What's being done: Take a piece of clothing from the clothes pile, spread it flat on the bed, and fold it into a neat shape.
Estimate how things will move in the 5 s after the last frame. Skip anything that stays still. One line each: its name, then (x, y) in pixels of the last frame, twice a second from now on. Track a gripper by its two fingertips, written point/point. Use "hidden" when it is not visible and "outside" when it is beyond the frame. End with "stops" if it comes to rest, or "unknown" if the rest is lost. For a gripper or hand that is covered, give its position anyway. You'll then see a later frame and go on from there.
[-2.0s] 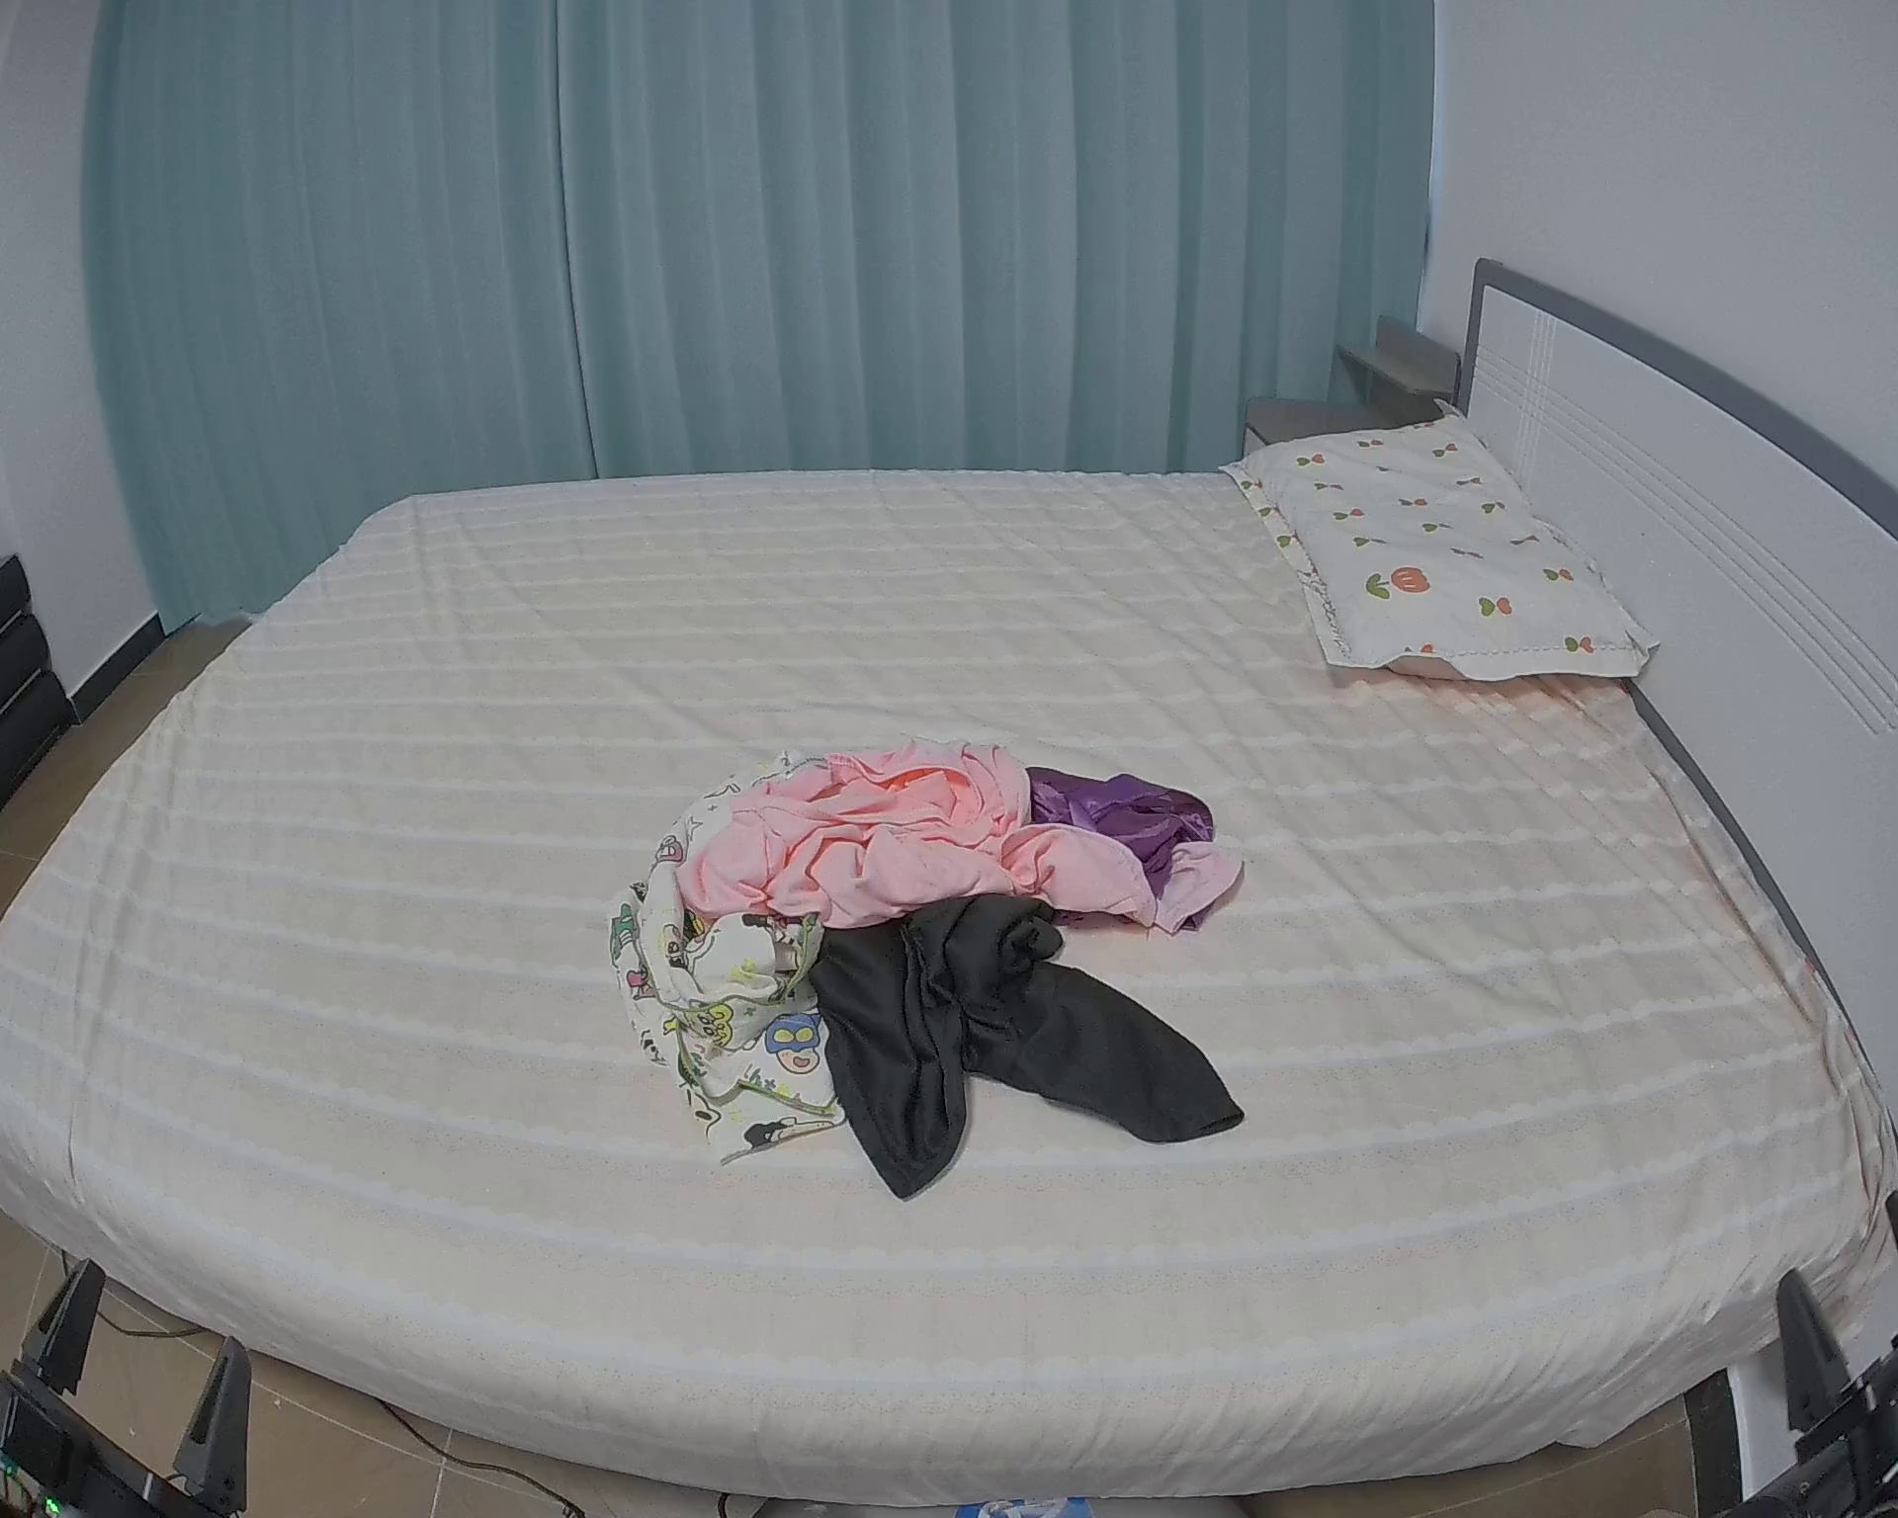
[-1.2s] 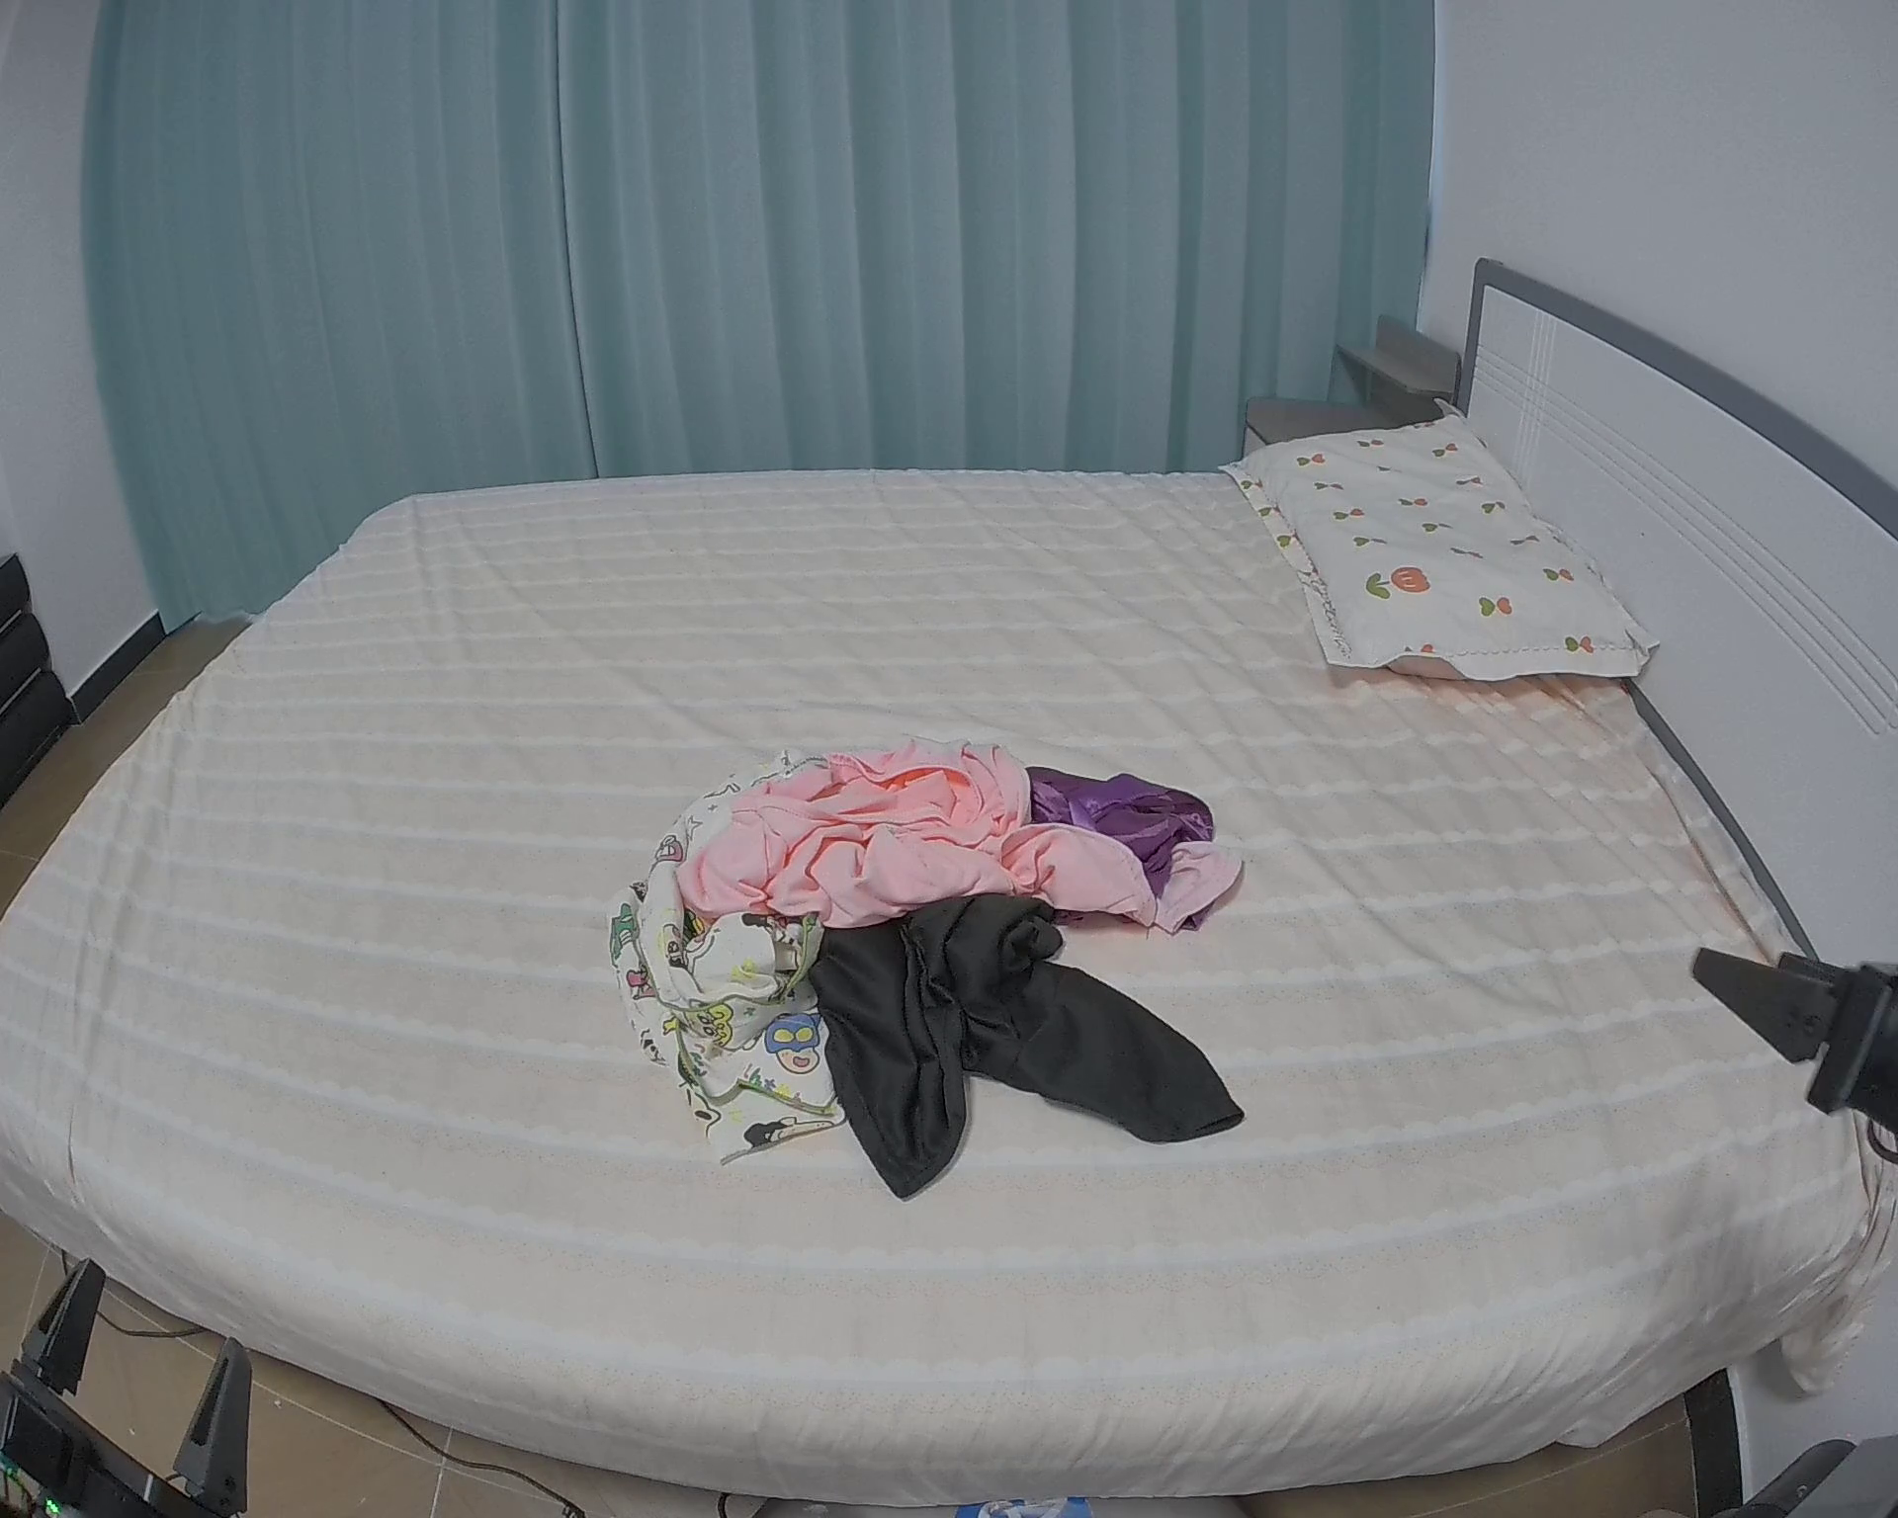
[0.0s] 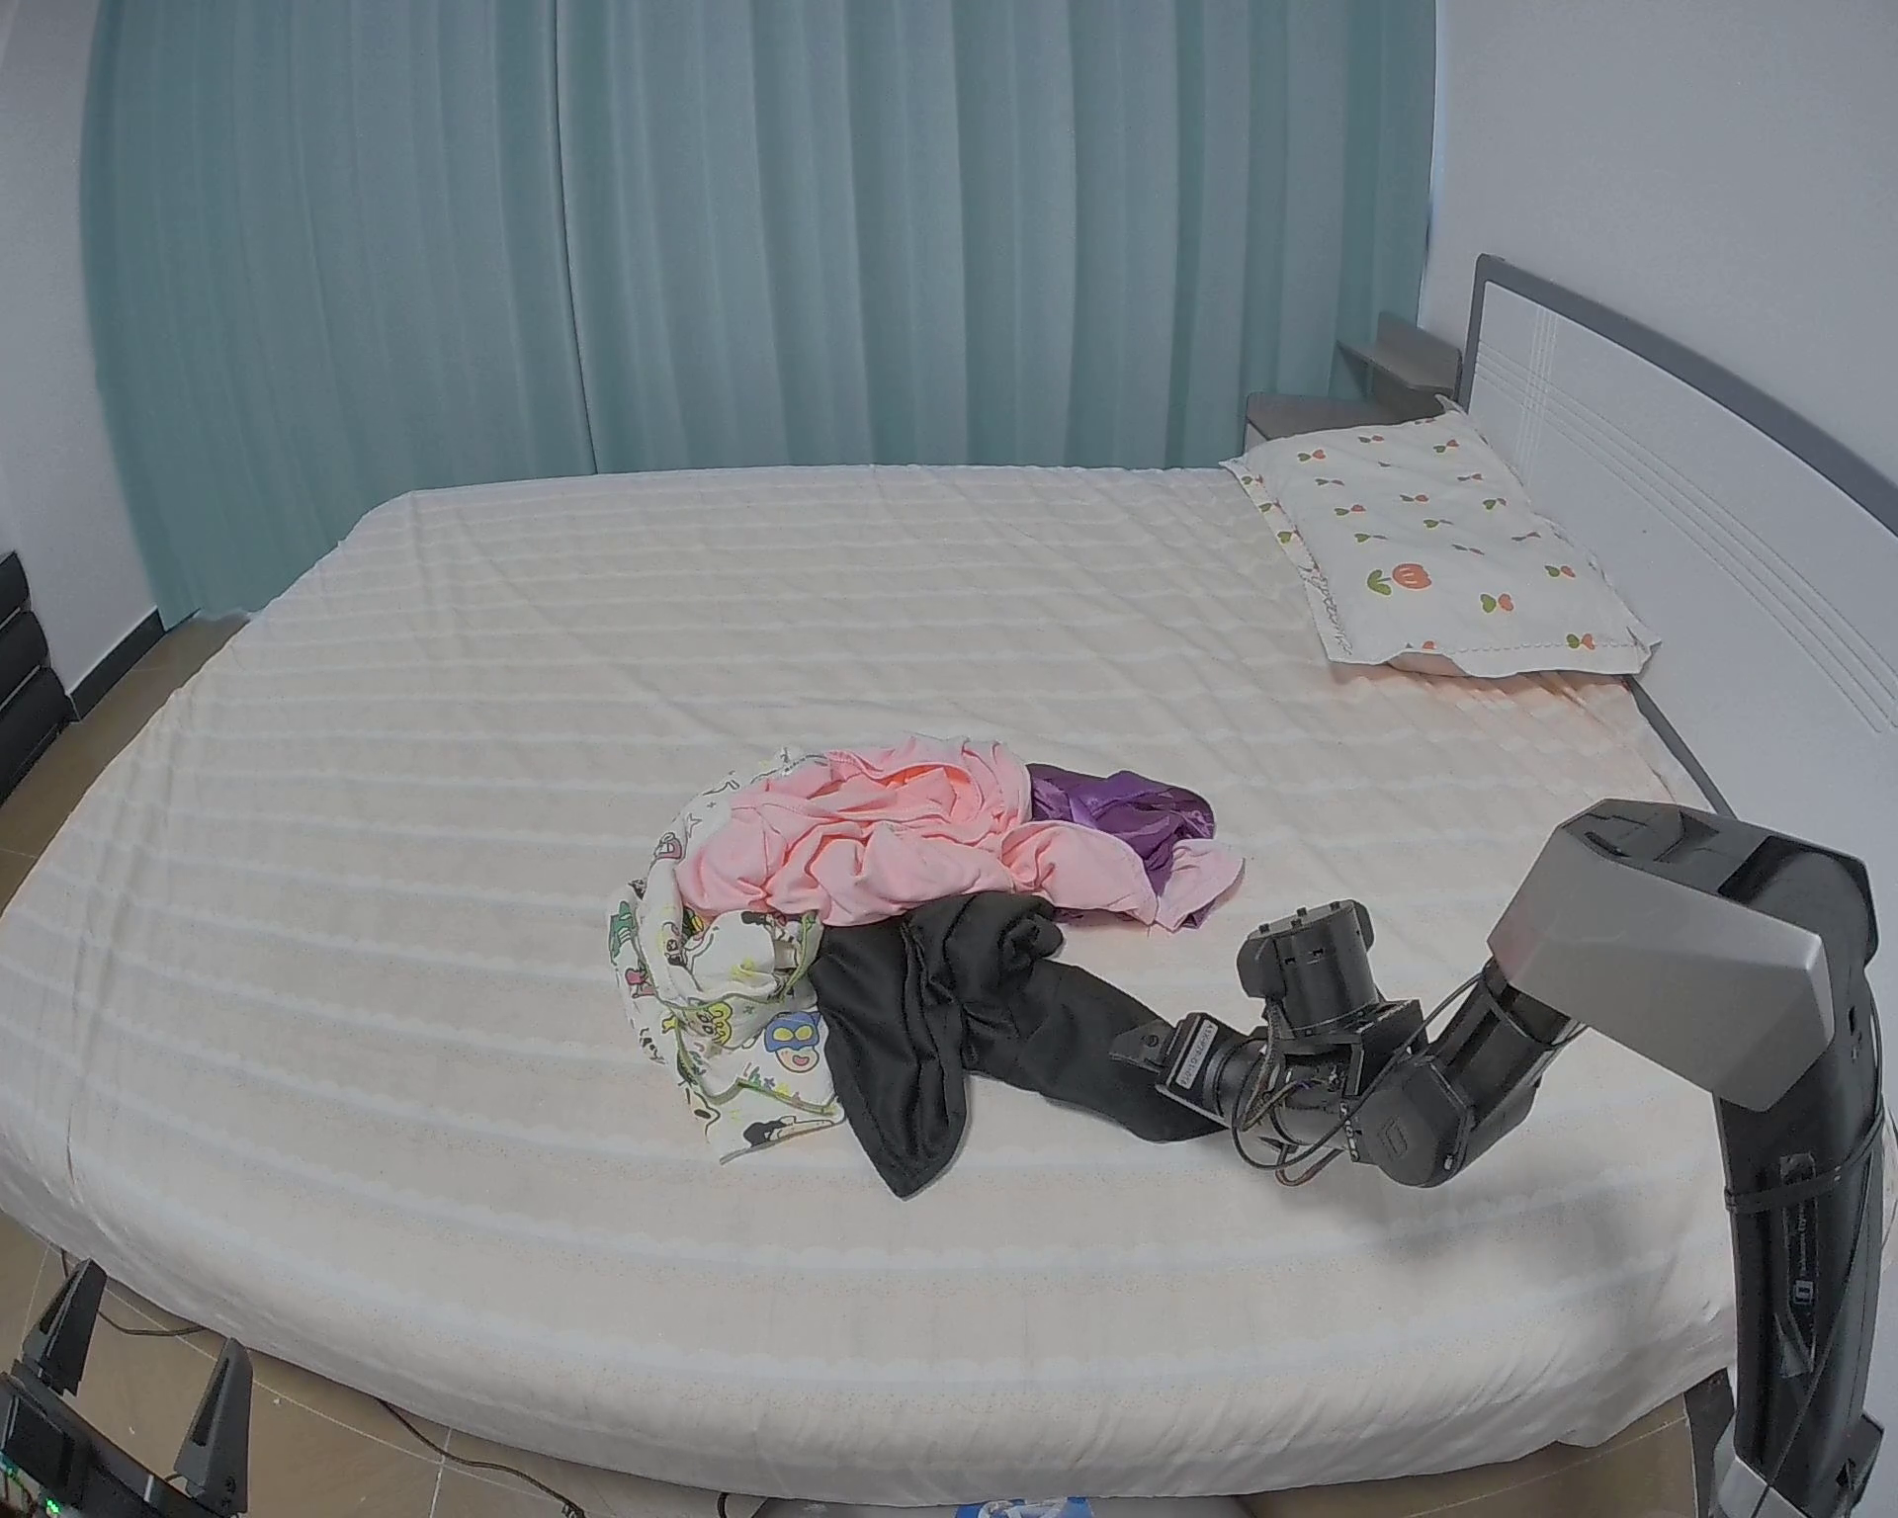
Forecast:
black T-shirt: (991, 1026) (991, 1026) (988, 1026) (988, 1026) (990, 1023) (991, 1023) (991, 1023) (991, 1023) (991, 1025) (1004, 1006) (1021, 982)
robot's left gripper: (98, 1266)/(235, 1344) (98, 1266)/(235, 1344) (97, 1265)/(235, 1344) outside/(101, 1260) (205, 1099)/(334, 1191) (484, 1095)/(626, 1097) (777, 1124)/(918, 1084) (852, 1147)/(986, 1106) (854, 1124)/(983, 1083) (867, 1132)/(945, 1104) (856, 1065)/(866, 1060)
robot's right gripper: (1125, 1034)/(1228, 1091) (1127, 1058)/(1188, 1082) (1160, 1075)/(1165, 1078) (1172, 1058)/(1177, 1063) (1179, 1048)/(1183, 1052) (1181, 1045)/(1185, 1049) (1187, 1043)/(1191, 1047) (1188, 1045)/(1193, 1049) (1185, 1045)/(1189, 1049) (1182, 1054)/(1186, 1058) (1185, 1000)/(1189, 1004)

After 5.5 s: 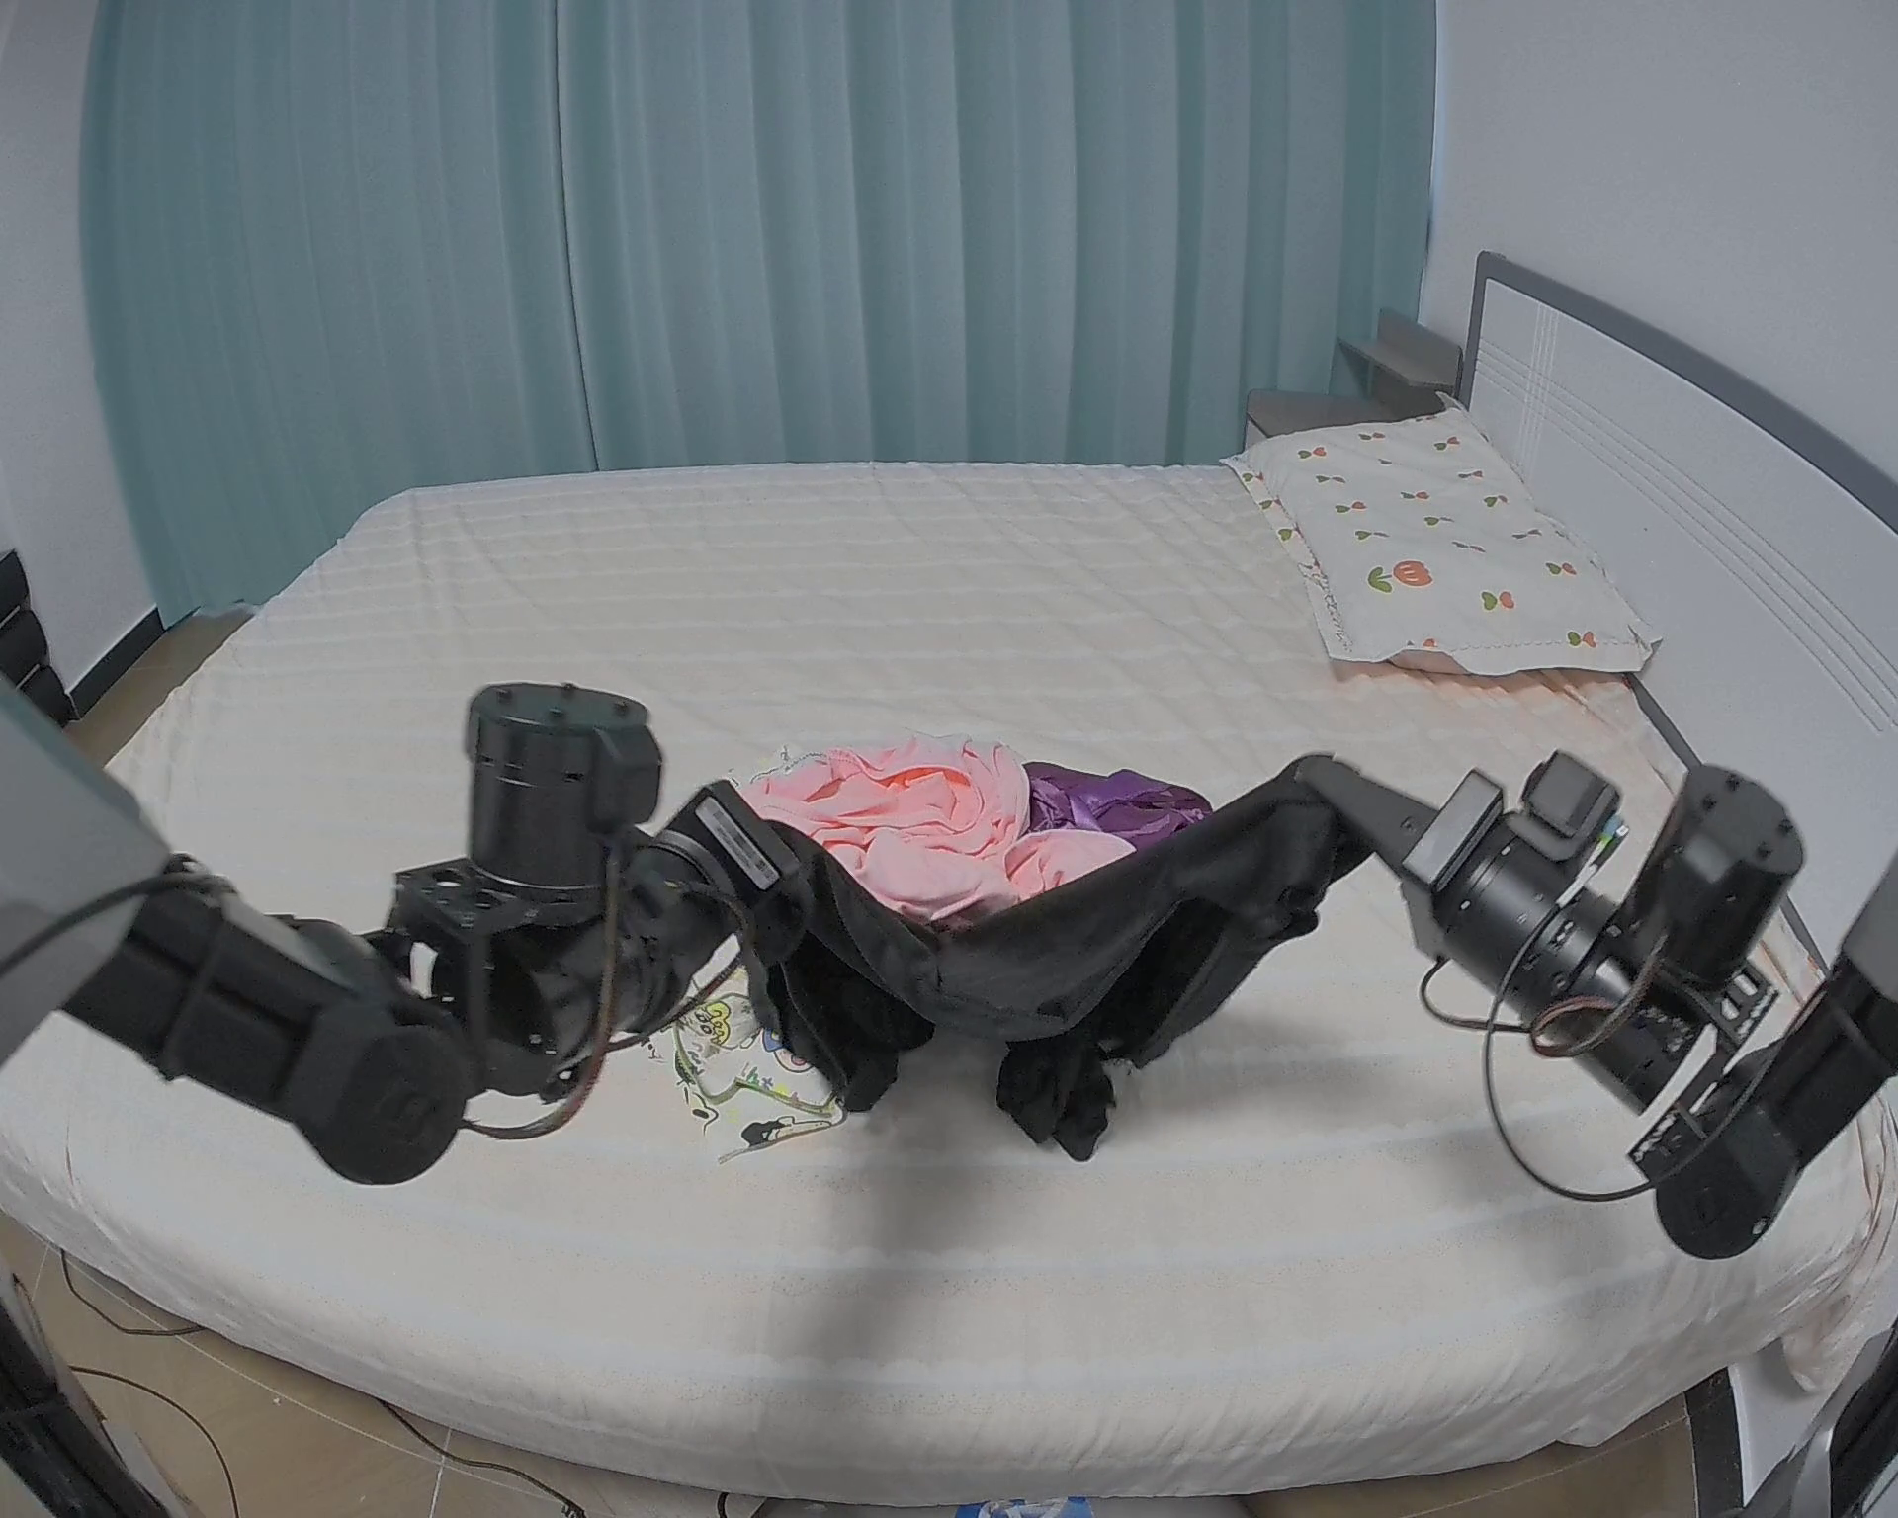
black T-shirt: (1038, 958) (1023, 1025) (1008, 1088) (1008, 1052) (1008, 1029) (1008, 1014) (1023, 1026) (1036, 1051) (1047, 1067) (1055, 1080) (1060, 1092)
robot's left gripper: (731, 834)/(740, 824) (662, 864)/(670, 853) (782, 985)/(791, 975) (784, 996)/(793, 986) (748, 955)/(757, 945) (720, 923)/(727, 912) stops
robot's right gripper: (1345, 722)/(1347, 727) (1377, 714)/(1379, 719) (1219, 887)/(1221, 891) (1228, 880)/(1231, 884) (1245, 864)/(1247, 867) (1251, 852)/(1254, 856) (1234, 862)/(1236, 865) (1231, 864)/(1234, 868) (1221, 878)/(1224, 882) stops

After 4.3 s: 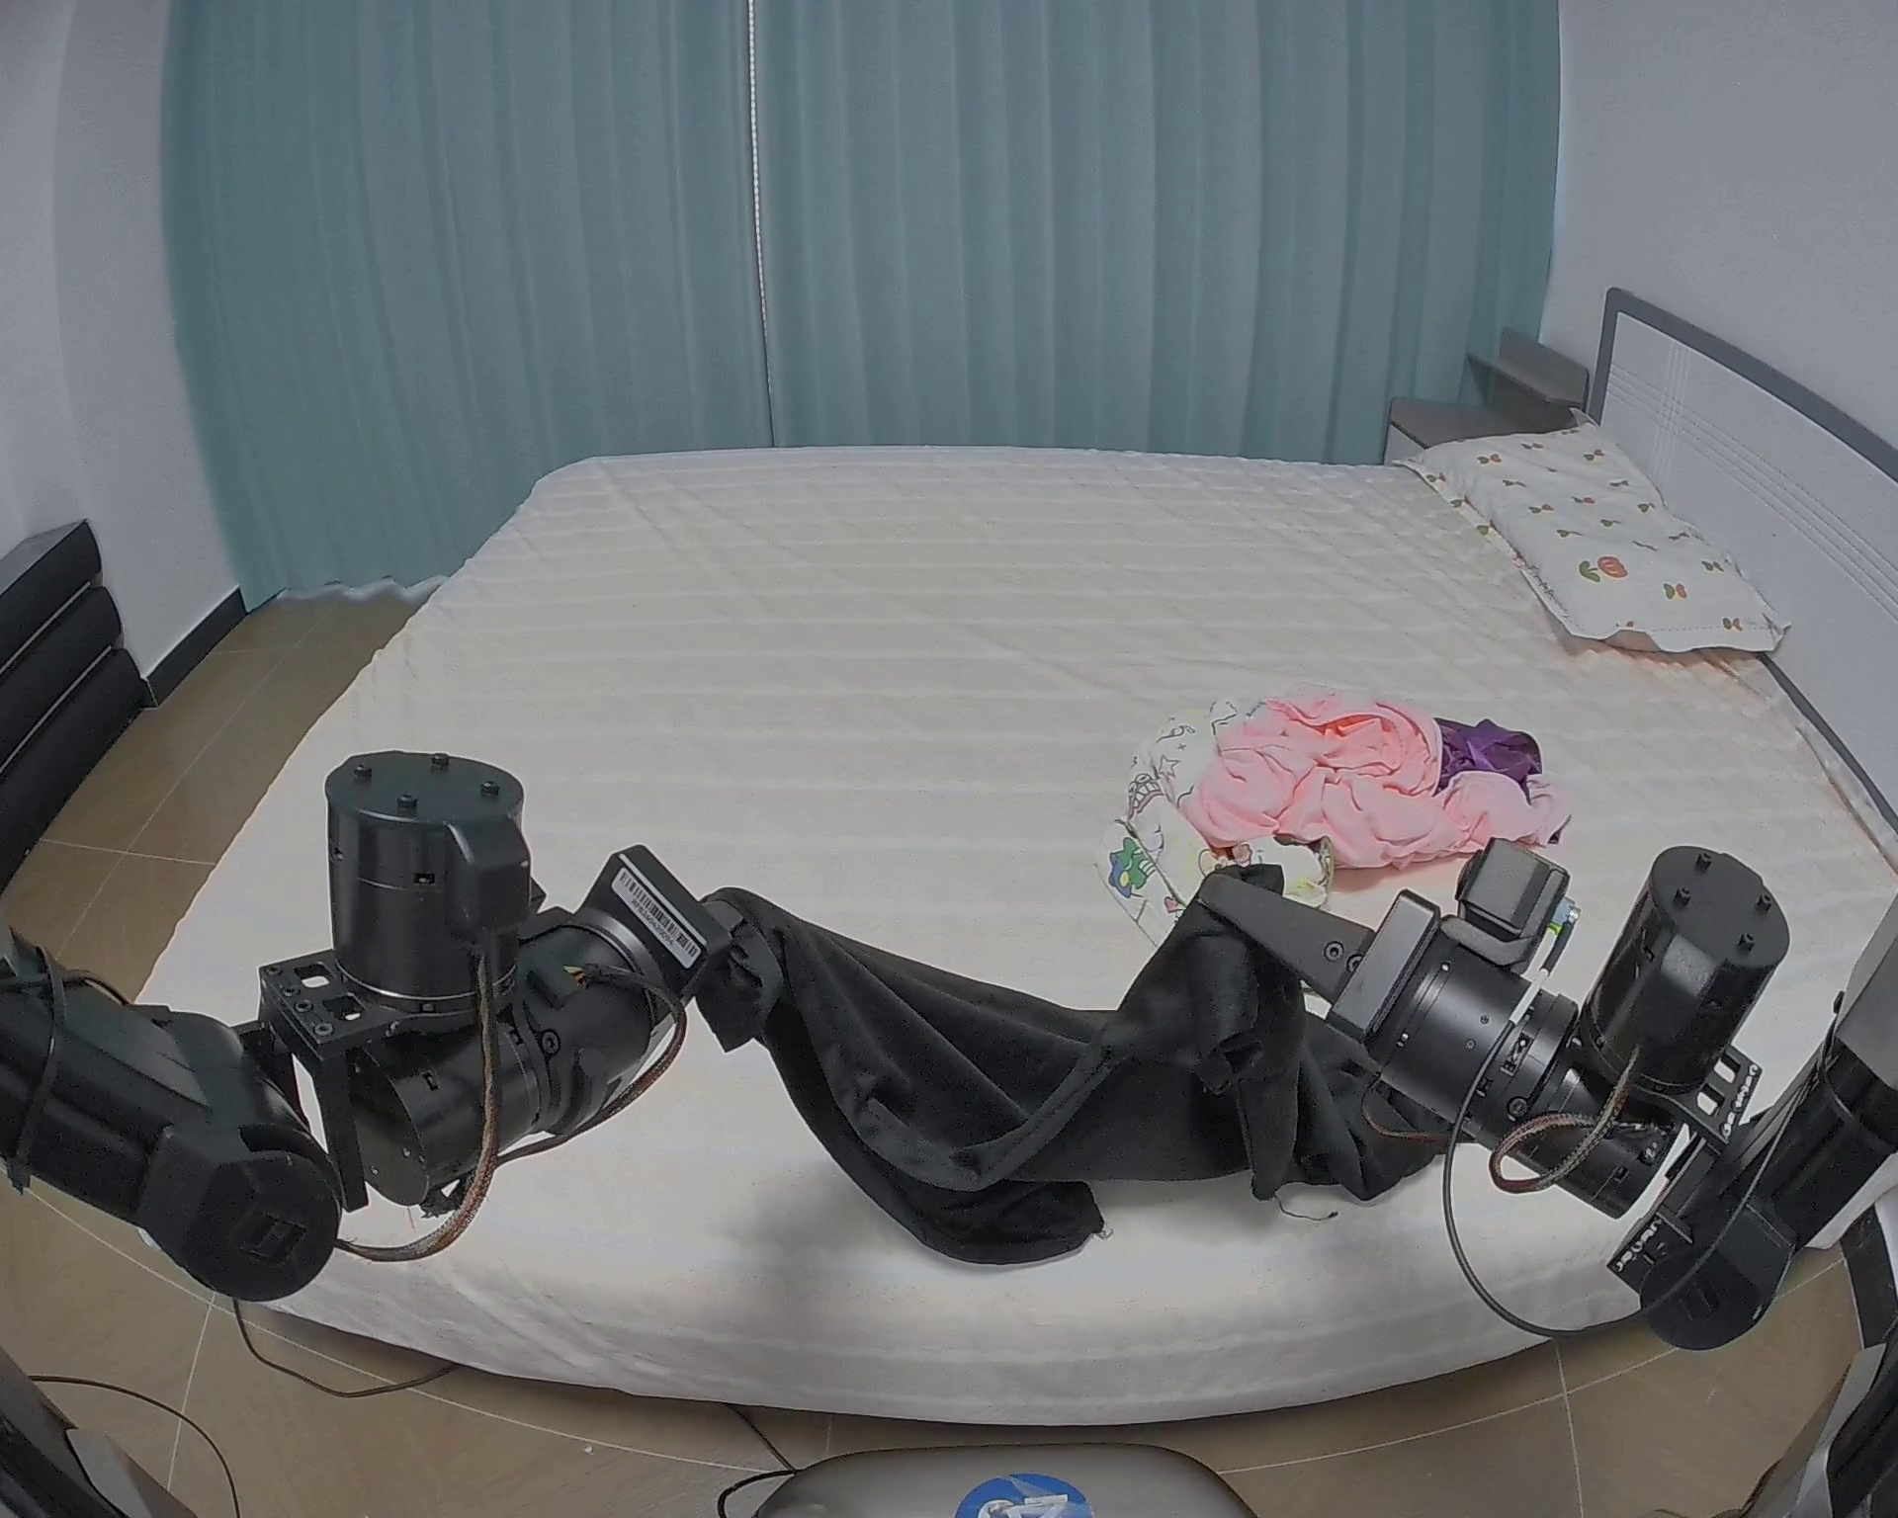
black T-shirt: (1053, 1076) (1058, 1086) (1066, 1102) (1060, 1080) (1090, 1004) (1133, 814) (1077, 891) (1027, 1025) (1023, 1112) stops
robot's left gripper: (726, 929)/(734, 918) (720, 925)/(728, 914) (720, 934)/(728, 924) (702, 926)/(710, 915) (613, 818)/(620, 804) (587, 659)/(592, 642) (659, 668)/(663, 654) (712, 771)/(716, 760) (664, 881)/(713, 755) (608, 933)/(658, 809) (594, 988)/(635, 853)
robot's right gripper: (1221, 879)/(1224, 882) (1221, 880)/(1224, 884) (1226, 876)/(1229, 879) (1288, 868)/(1290, 871) (1538, 615)/(1536, 623) (1626, 139)/(1626, 149) (1382, 429)/(1385, 436) (1307, 601)/(1311, 608) (1263, 686)/(1333, 762) (1298, 859)/(1374, 924) (1298, 964)/(1358, 1009)

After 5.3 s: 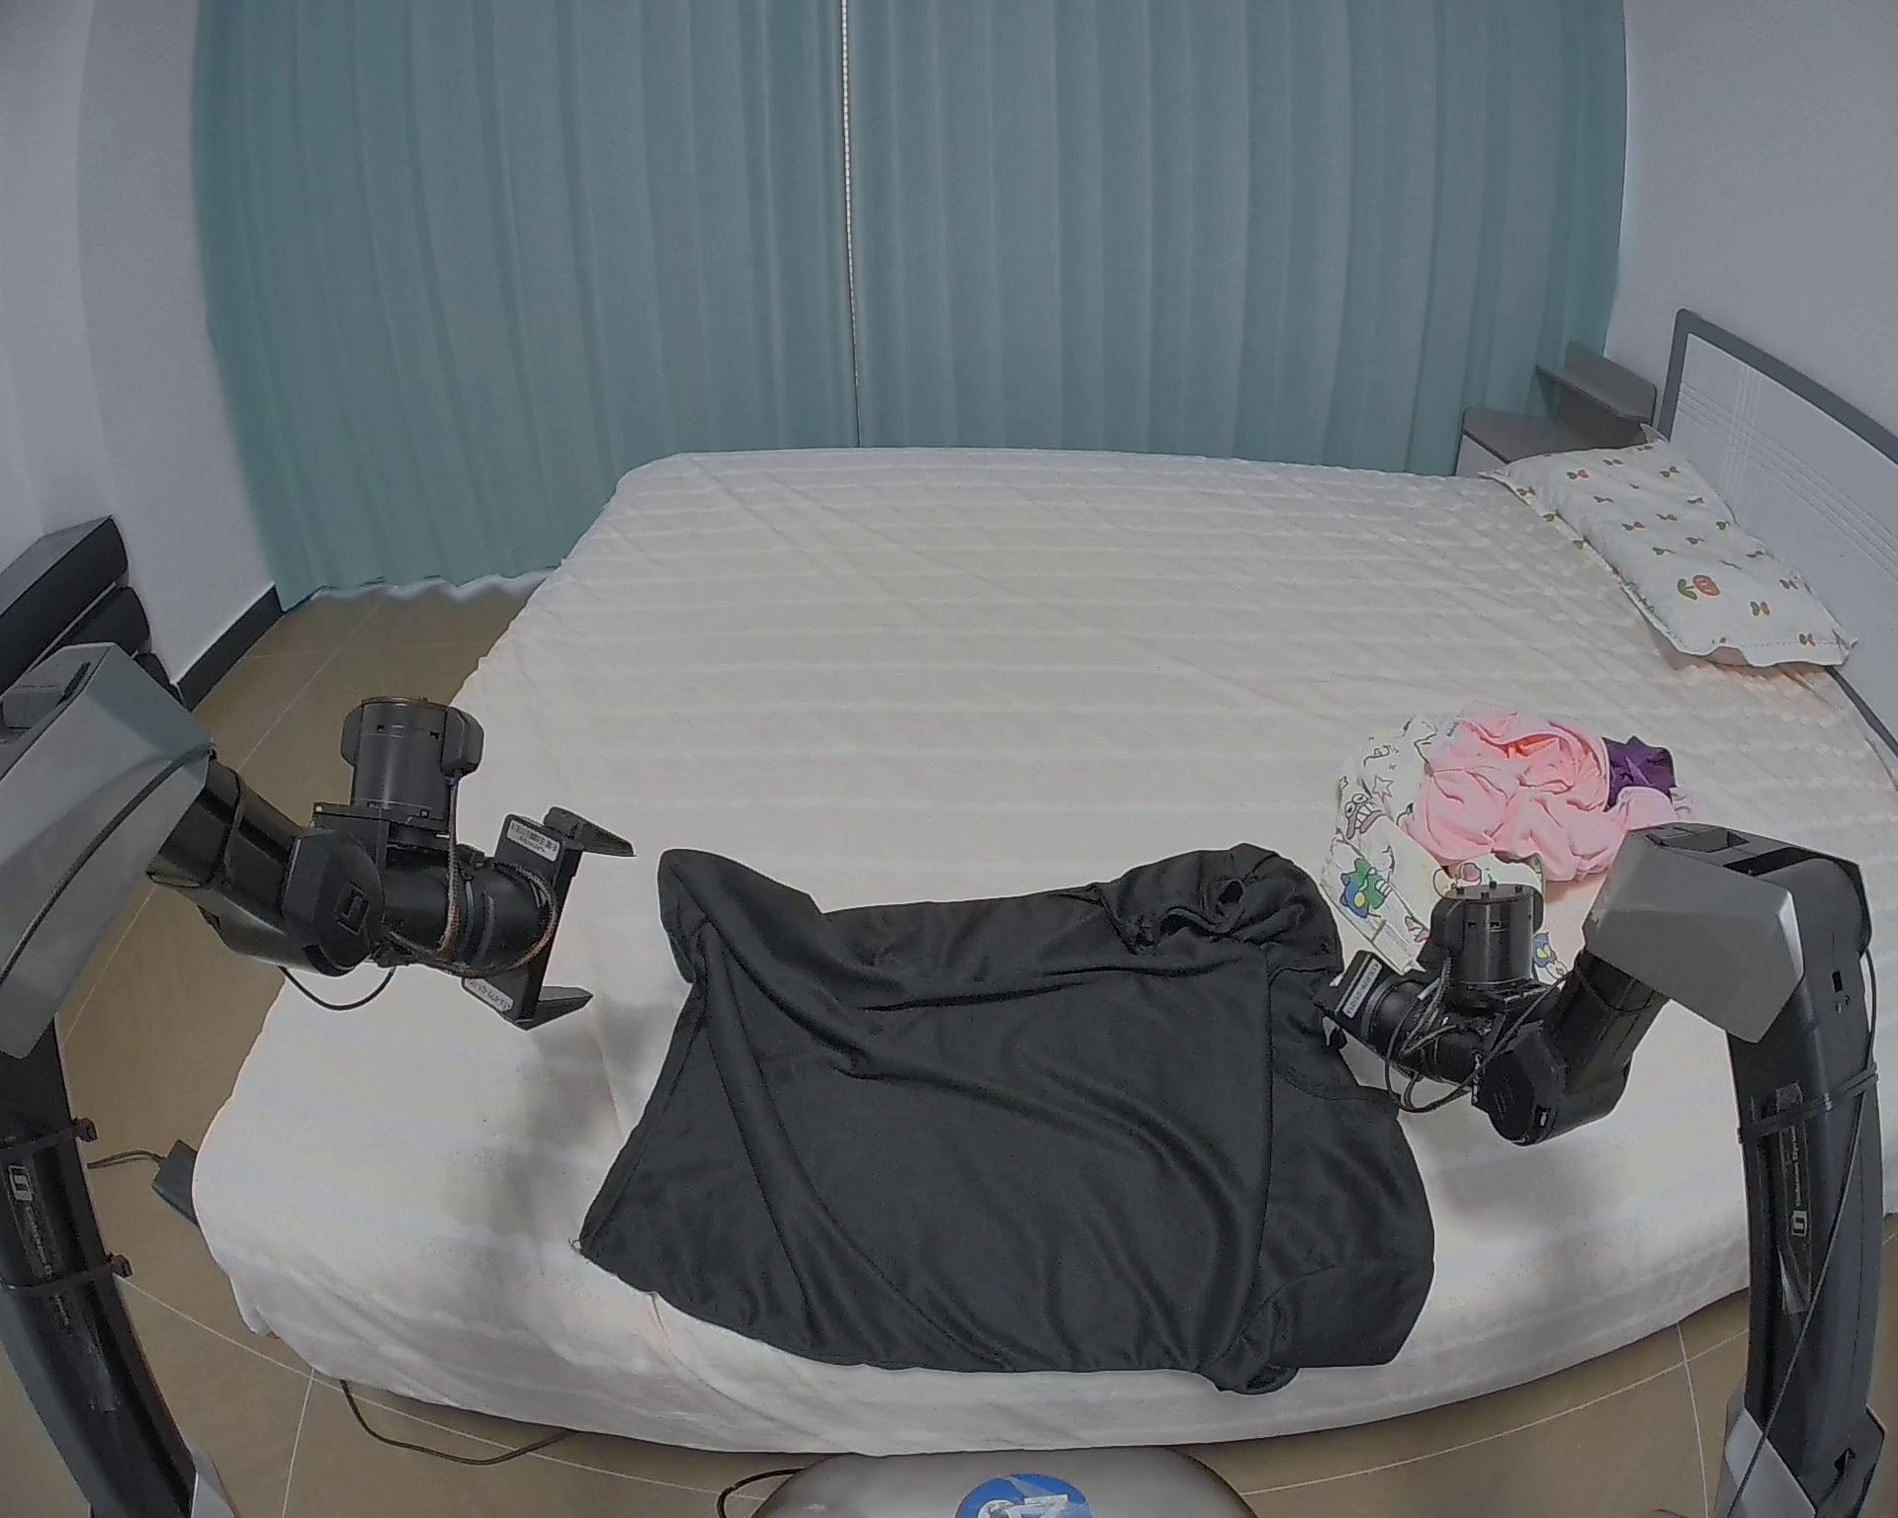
black T-shirt: (1023, 1118) (1023, 1118) (1023, 1118) (1025, 1116) (1029, 1104) (1029, 1091) (1029, 1085) (1027, 1069) (1025, 1042) (1023, 1011) (1022, 1009)
robot's left gripper: (587, 991)/(628, 854) (582, 997)/(623, 861) (579, 1002)/(620, 867) (581, 1007)/(622, 873) (581, 1012)/(623, 878) (584, 1022)/(626, 888) (572, 1095)/(642, 981) (600, 1183)/(693, 1089) (589, 1184)/(685, 1094) (587, 1184)/(692, 1104) (653, 1156)/(660, 1151)
robot's right gripper: (1333, 984)/(1337, 987) (1398, 911)/(1402, 916) (1304, 954)/(1377, 1011) (1334, 982)/(1338, 985) (1393, 872)/(1397, 875) (1369, 827)/(1426, 882) (1376, 929)/(1442, 996) (1381, 1038)/(1447, 1112) (1377, 1078)/(1445, 1149) (1369, 1090)/(1440, 1159) (1347, 1100)/(1422, 1158)

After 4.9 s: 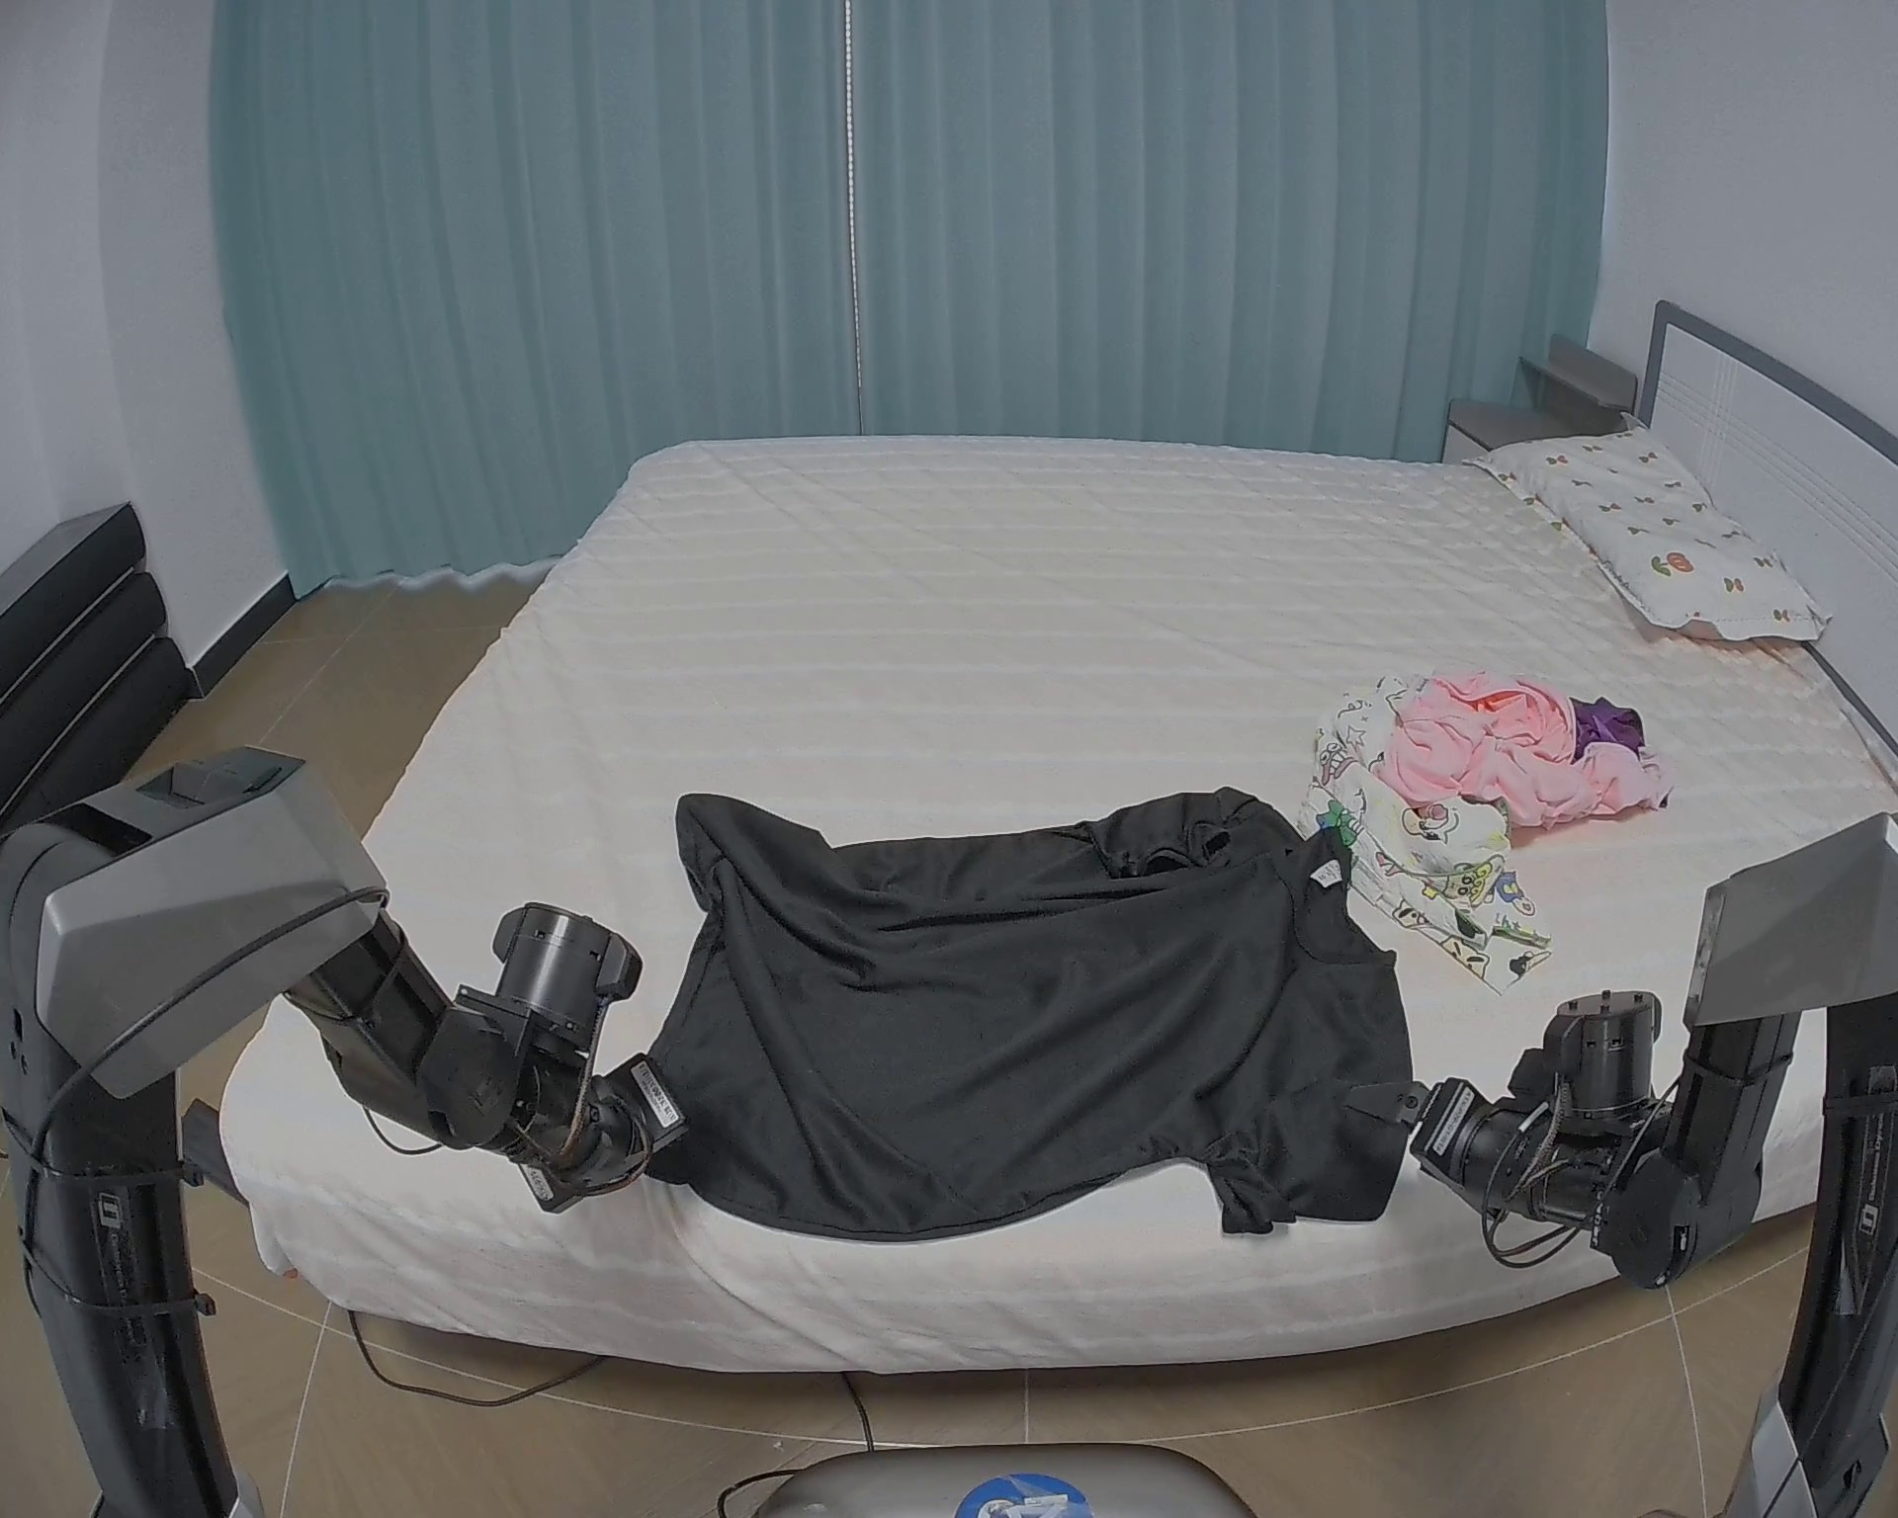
black T-shirt: (1023, 1011) (1019, 1003) (1014, 996) (1002, 978) (996, 970) (998, 972) (999, 974) (1003, 992) (1009, 1019) (1014, 1041) (1014, 1047)
robot's left gripper: (644, 1159)/(669, 1142) (607, 1161)/(614, 1156) (580, 1147)/(586, 1143) (579, 1119)/(584, 1113) (569, 1105)/(574, 1099) (571, 1110)/(575, 1104) (573, 1116)/(578, 1110) (566, 1135)/(572, 1129) (574, 1223)/(581, 1218) (545, 1261)/(631, 1206) (532, 1196)/(629, 1101)
robot's right gripper: (1352, 1095)/(1425, 1157) (1334, 1095)/(1409, 1146) (1379, 1054)/(1383, 1057) (1373, 945)/(1377, 947) (1320, 911)/(1384, 953) (1330, 992)/(1401, 1043) (1300, 1046)/(1333, 1067) (1395, 1095)/(1400, 1099) (1460, 1176)/(1465, 1179) (1441, 1181)/(1487, 1203) (1424, 1030)/(1480, 1110)

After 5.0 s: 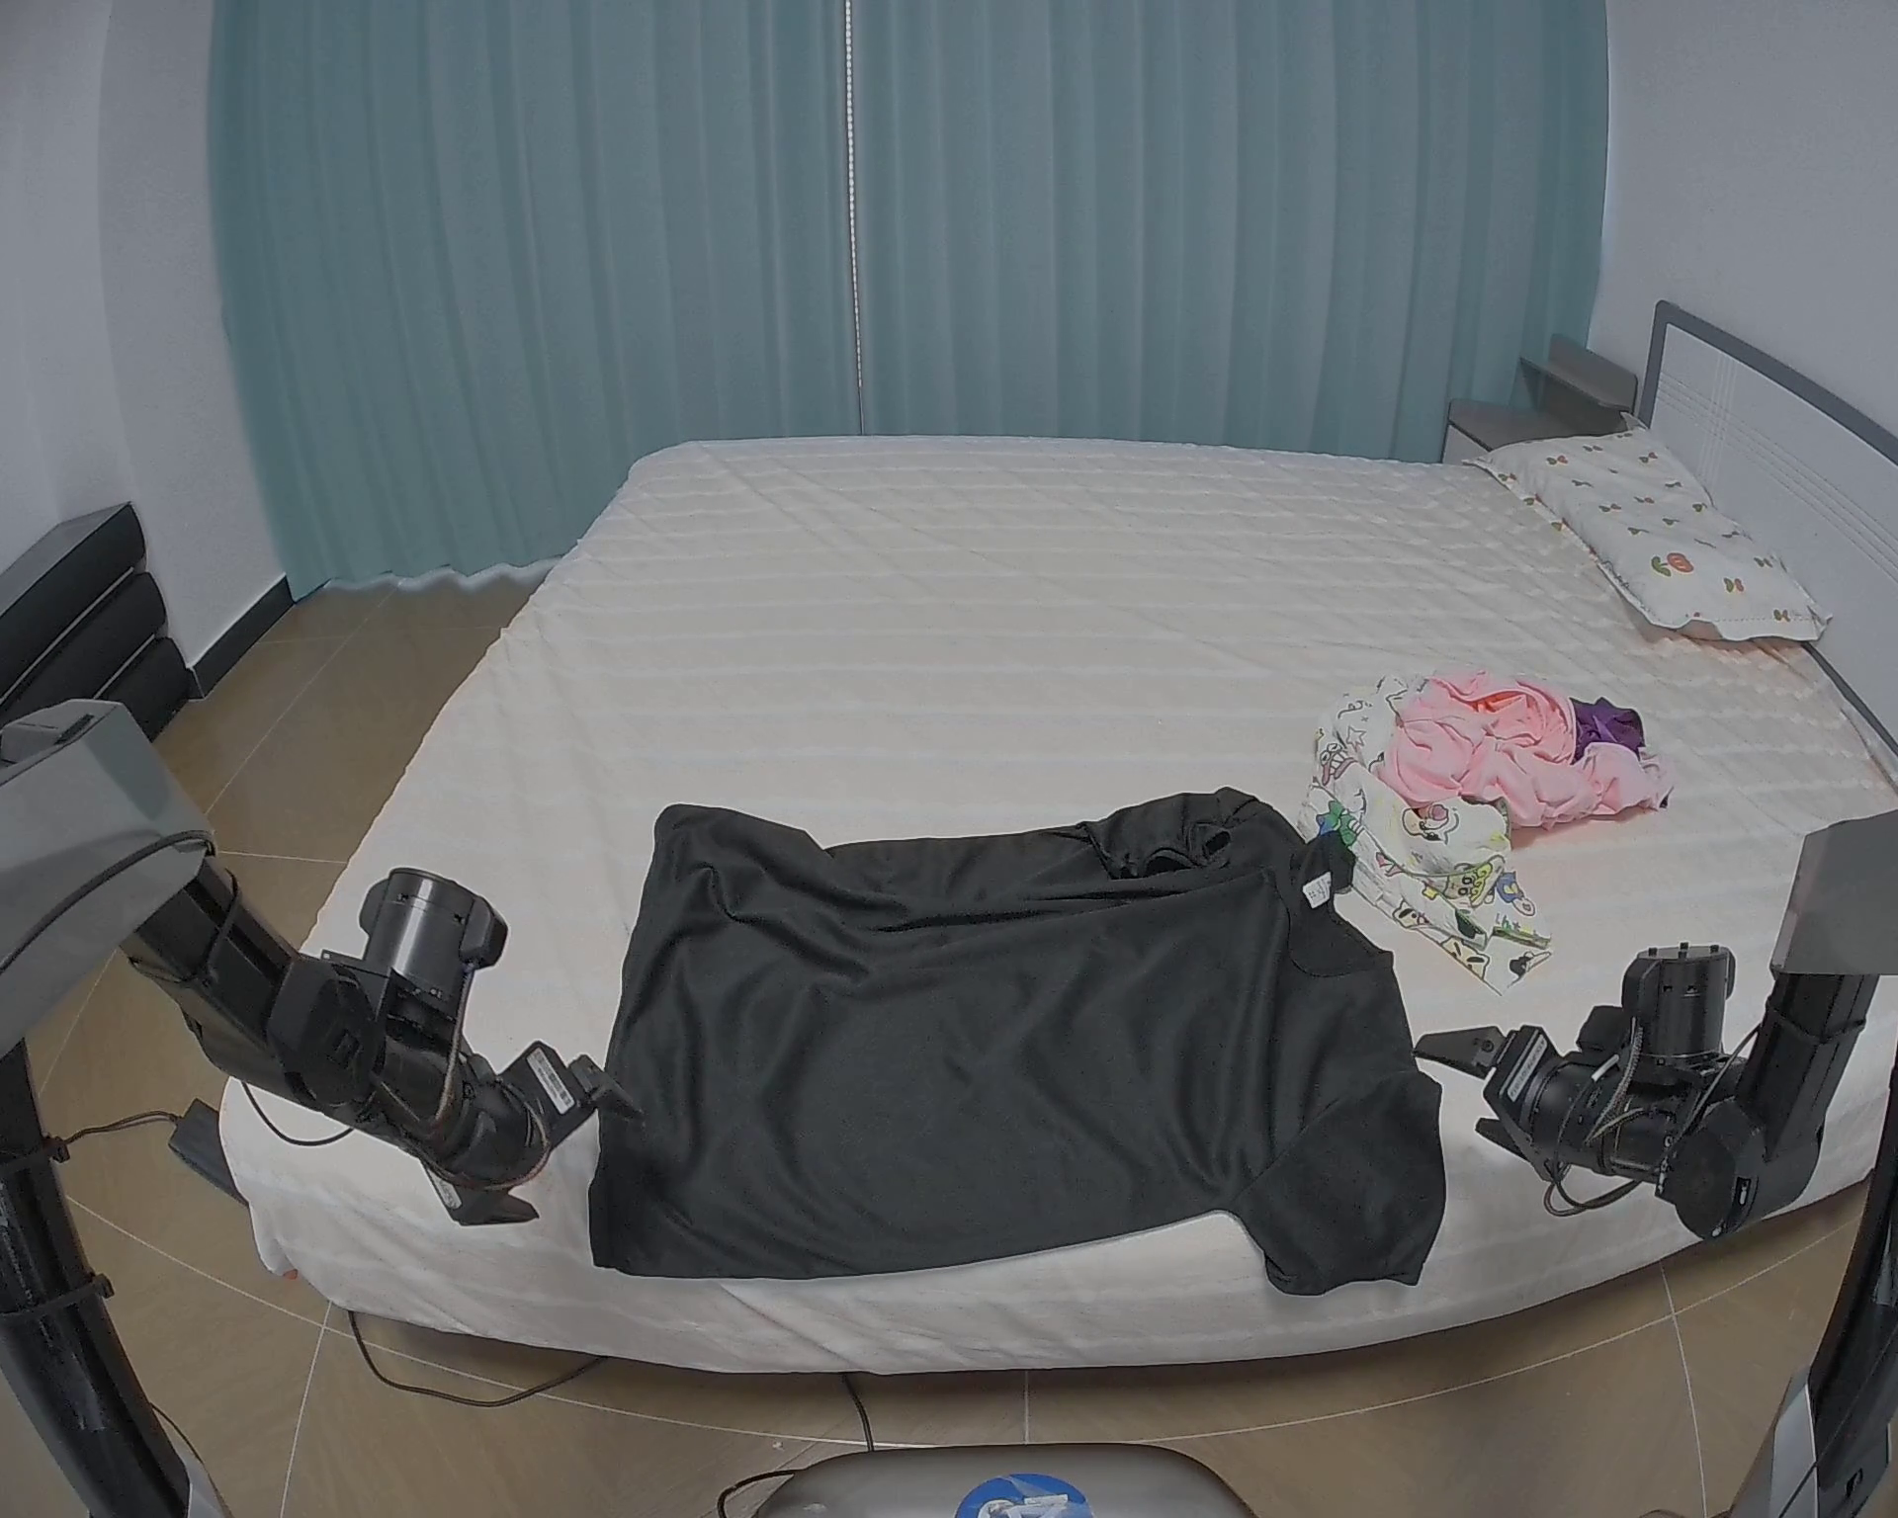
black T-shirt: (1014, 1047) (1014, 1085) (1014, 1177) (1014, 1189) (1014, 1189) (1014, 1189) (1014, 1189) (1014, 1207) (1014, 1218) (1016, 1211) (1022, 1187)
robot's left gripper: (532, 1196)/(629, 1101) (521, 1149)/(610, 1046) (530, 1132)/(612, 1021) (563, 1017)/(633, 903) (614, 963)/(679, 860) (621, 994)/(685, 893) stops
robot's right gripper: (1424, 1030)/(1480, 1110) (1415, 1016)/(1469, 1097) (1410, 1019)/(1465, 1099) (1399, 1031)/(1455, 1110) (1394, 1022)/(1453, 1100) (1353, 934)/(1419, 1013) (1221, 895)/(1300, 972) (1204, 907)/(1284, 980) (1190, 907)/(1269, 978) (1243, 895)/(1247, 900) (1251, 725)/(1261, 736)

